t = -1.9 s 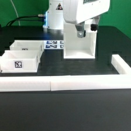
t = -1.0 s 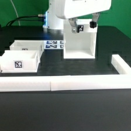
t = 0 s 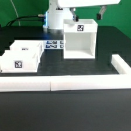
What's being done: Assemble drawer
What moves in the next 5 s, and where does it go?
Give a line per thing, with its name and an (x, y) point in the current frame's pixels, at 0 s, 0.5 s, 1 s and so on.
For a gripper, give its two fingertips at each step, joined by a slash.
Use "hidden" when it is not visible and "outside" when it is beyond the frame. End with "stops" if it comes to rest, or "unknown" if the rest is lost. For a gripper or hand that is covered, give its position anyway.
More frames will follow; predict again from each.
white drawer housing: (80, 39) (80, 39) (80, 39) (79, 39) (78, 39) (78, 39) (78, 39) (78, 45) (79, 51) (83, 54) (84, 54)
gripper: (77, 23)/(96, 21) (81, 19)/(100, 18) (81, 19)/(99, 18) (83, 25)/(100, 25) (86, 26)/(97, 26) (91, 26)/(92, 26) (91, 26)/(92, 26) (89, 30)/(90, 30) (94, 37)/(95, 37) (101, 38)/(102, 38) (101, 38)/(102, 38)

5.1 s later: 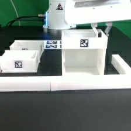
white drawer housing: (84, 54) (85, 52) (89, 51) (94, 49) (99, 49) (103, 51) (105, 54) (107, 56) stops
gripper: (101, 38)/(103, 38) (105, 37)/(107, 37) (109, 36)/(111, 36) (108, 36)/(109, 36) (110, 37)/(111, 37) (114, 40)/(114, 40) (118, 45)/(118, 45) (121, 46)/(121, 47) (120, 46)/(123, 47) (118, 44)/(128, 48) (112, 35)/(127, 36)

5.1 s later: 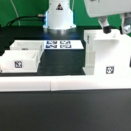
gripper: (109, 33)/(124, 33) (107, 30)/(124, 29) (97, 27)/(123, 23) (82, 30)/(108, 25) (50, 34)/(75, 30) (45, 38)/(68, 35) (32, 44)/(54, 43) (27, 47)/(49, 46) (24, 57)/(45, 56) (24, 62)/(45, 61) (28, 62)/(42, 62)

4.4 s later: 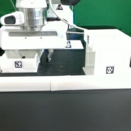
white drawer with knob: (20, 61) (20, 61) (19, 61) (20, 61) (31, 56) (46, 55) (53, 56) (56, 58) (58, 60) (60, 61) (61, 63)
gripper: (24, 62)/(45, 61) (26, 62)/(44, 62) (35, 62)/(36, 62) (35, 62)/(36, 62) (44, 56)/(45, 56) (60, 55)/(61, 55) (64, 55)/(65, 55) (64, 56)/(65, 55) (61, 57)/(62, 56) (59, 58)/(60, 58) (59, 59)/(59, 59)

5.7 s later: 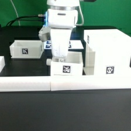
white drawer with knob: (66, 65) (70, 66) (71, 67) (71, 67) (72, 67) (72, 66) (76, 66) (76, 66) (77, 67) (78, 67) (80, 67)
gripper: (62, 61)/(62, 61) (62, 63)/(62, 62) (62, 63)/(62, 63) (63, 63)/(63, 63) (63, 64)/(63, 63) (63, 64)/(63, 63) (66, 64)/(66, 63) (67, 64)/(67, 63) (68, 63)/(68, 63) (71, 63)/(71, 63) (72, 63)/(72, 63)

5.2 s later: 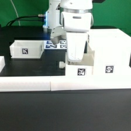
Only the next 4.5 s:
white drawer with knob: (80, 67) (82, 67) (82, 68) (82, 68) (82, 68) (82, 68) (84, 67) (86, 67) stops
gripper: (72, 63)/(72, 63) (72, 64)/(72, 64) (74, 64)/(73, 60) (73, 55)/(71, 47) (55, 54)/(55, 46) (47, 62)/(46, 53) (52, 68)/(50, 58) (62, 70)/(61, 59) (62, 70)/(64, 59) (60, 69)/(64, 58)

